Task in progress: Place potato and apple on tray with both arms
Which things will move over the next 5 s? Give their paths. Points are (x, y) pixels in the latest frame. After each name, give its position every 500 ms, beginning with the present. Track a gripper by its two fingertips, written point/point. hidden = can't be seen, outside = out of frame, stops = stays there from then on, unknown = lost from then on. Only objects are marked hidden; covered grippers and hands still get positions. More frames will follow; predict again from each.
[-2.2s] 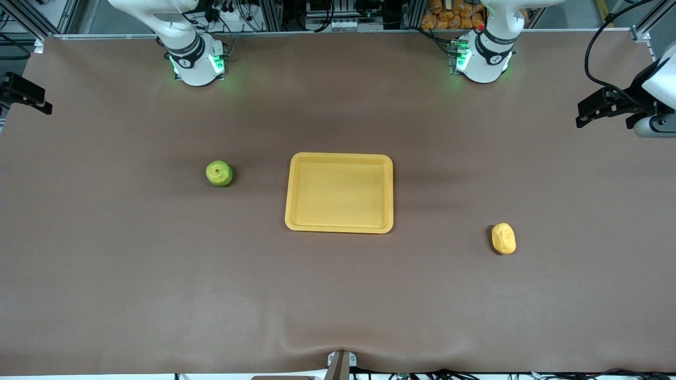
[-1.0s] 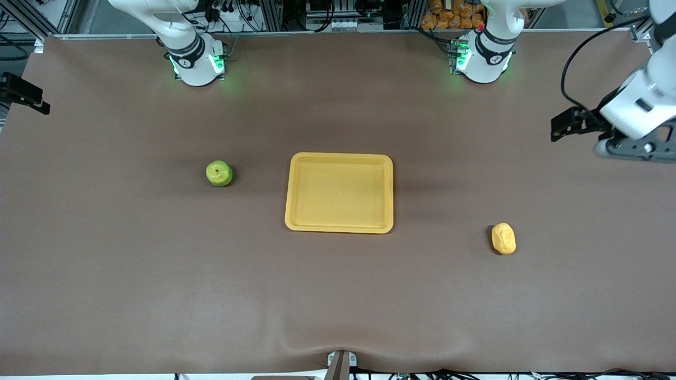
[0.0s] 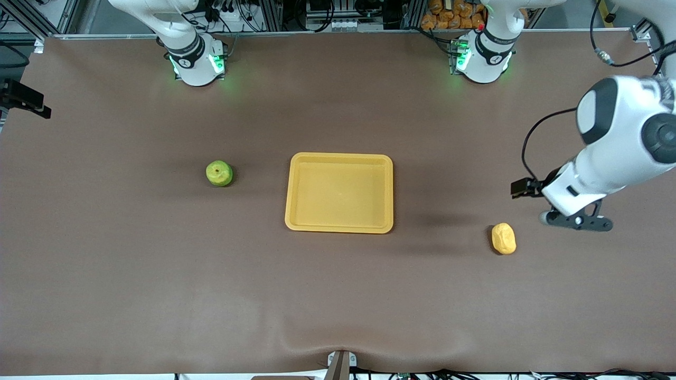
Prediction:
yellow potato: (504, 239) (504, 239) (504, 239) (504, 239) (504, 239) (504, 239) (511, 246) (499, 229) (471, 209) (427, 197) (390, 188)
robot's left gripper: (517, 199)/(554, 203) (504, 220)/(536, 218) (503, 233)/(533, 229) (498, 234)/(527, 231) (495, 239)/(523, 235) (500, 241)/(515, 239) (505, 250)/(522, 248) (502, 227)/(521, 226) (468, 207)/(489, 208) (423, 195)/(442, 194) (381, 183)/(400, 182)
robot's right gripper: (3, 116)/(49, 114) (14, 126)/(58, 124) (34, 142)/(75, 140) (52, 157)/(90, 156) (81, 165)/(114, 166) (121, 171)/(150, 174) (158, 178)/(186, 182) (184, 178)/(211, 179) (200, 173)/(226, 174) stops

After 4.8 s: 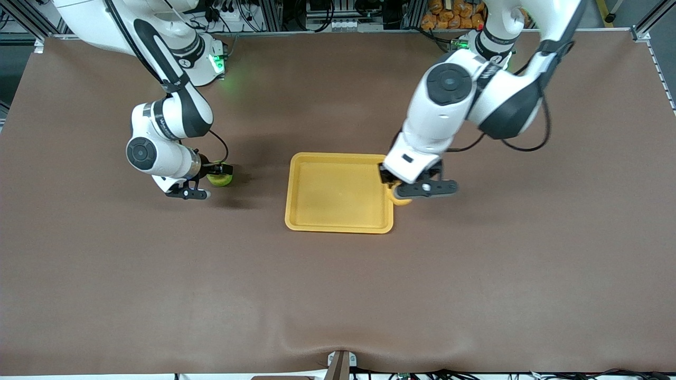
green apple: (220, 173) (220, 173) (220, 173) (217, 175) (214, 176) (225, 172) (241, 170) (259, 172) (282, 178) (295, 182) (304, 184)
yellow potato: (400, 191) (380, 185) (373, 187) (374, 196) (377, 202) stops
robot's left gripper: (393, 188)/(412, 186) (375, 182)/(393, 182) (364, 184)/(380, 184) (369, 195)/(385, 195) (370, 202)/(385, 201) (364, 204)/(388, 201) (363, 208)/(395, 202) (419, 219)/(456, 213) (452, 193)/(490, 191) (478, 160)/(516, 155) (504, 161)/(544, 153)
robot's right gripper: (203, 170)/(229, 172) (206, 170)/(228, 172) (206, 170)/(228, 172) (205, 172)/(227, 174) (201, 172)/(224, 174) (211, 167)/(234, 170) (229, 164)/(253, 169) (247, 166)/(271, 172) (274, 171)/(296, 180) (292, 174)/(312, 184) (295, 177)/(315, 187)

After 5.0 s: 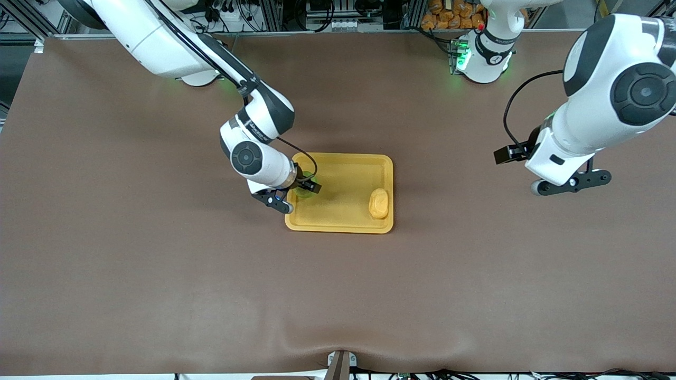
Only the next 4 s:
robot's left gripper: (505, 161)/(545, 153) (535, 157)/(576, 147) (547, 136)/(589, 133) (552, 127)/(598, 129) (556, 122)/(603, 124) (556, 120)/(603, 122) (553, 123)/(600, 127) (554, 124)/(601, 127) (560, 121)/(606, 123)
robot's right gripper: (296, 178)/(316, 187) (297, 177)/(319, 189) (289, 177)/(313, 190) (267, 176)/(293, 191) (215, 167)/(243, 185) (157, 168)/(190, 183) (110, 180)/(147, 189) (43, 166)/(85, 175) (13, 132)/(59, 140)

